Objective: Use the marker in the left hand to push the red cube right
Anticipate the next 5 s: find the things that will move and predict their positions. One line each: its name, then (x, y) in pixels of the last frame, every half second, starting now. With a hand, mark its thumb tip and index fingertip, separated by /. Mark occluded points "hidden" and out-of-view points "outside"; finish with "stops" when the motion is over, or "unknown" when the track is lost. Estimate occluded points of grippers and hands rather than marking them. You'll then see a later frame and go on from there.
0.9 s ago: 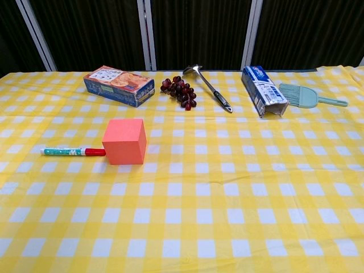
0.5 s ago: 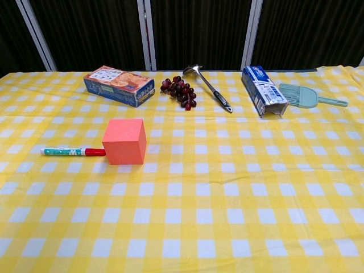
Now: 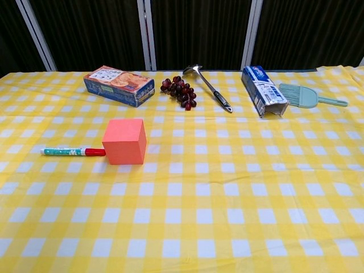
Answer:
red-capped marker: (73, 152) (73, 152) (73, 152) (73, 152) (73, 152) (73, 152) (68, 142) (85, 147) (96, 147) (106, 146) (119, 146)
red cube: (125, 142) (125, 142) (125, 142) (125, 142) (125, 142) (125, 142) (125, 142) (131, 142) (142, 142) (153, 142) (167, 142)
left robot hand: outside (0, 142)/(1, 128) (44, 149)/(49, 136) (64, 153)/(68, 142) (68, 156)/(71, 147) (68, 158)/(71, 150) (63, 147)/(65, 139) (81, 151)/(82, 144) (91, 150)/(93, 144) (102, 150)/(104, 144) (115, 149)/(116, 143)

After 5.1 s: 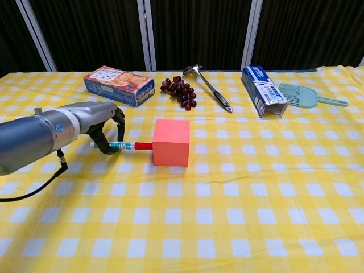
red-capped marker: (123, 146) (111, 149) (129, 148) (147, 145) (168, 150) (182, 151) (199, 154) (204, 154) (177, 149) (127, 145) (86, 152)
red cube: (171, 143) (170, 143) (178, 143) (196, 144) (220, 148) (235, 150) (253, 151) (260, 152) stops
left robot hand: (118, 149)/(119, 143) (107, 153)/(108, 146) (125, 151)/(126, 145) (142, 149)/(143, 142) (163, 154)/(164, 147) (177, 155)/(178, 148) (193, 158)/(194, 151) (197, 159)/(198, 151) (172, 153)/(173, 146) (122, 148)/(124, 141) (81, 156)/(83, 149)

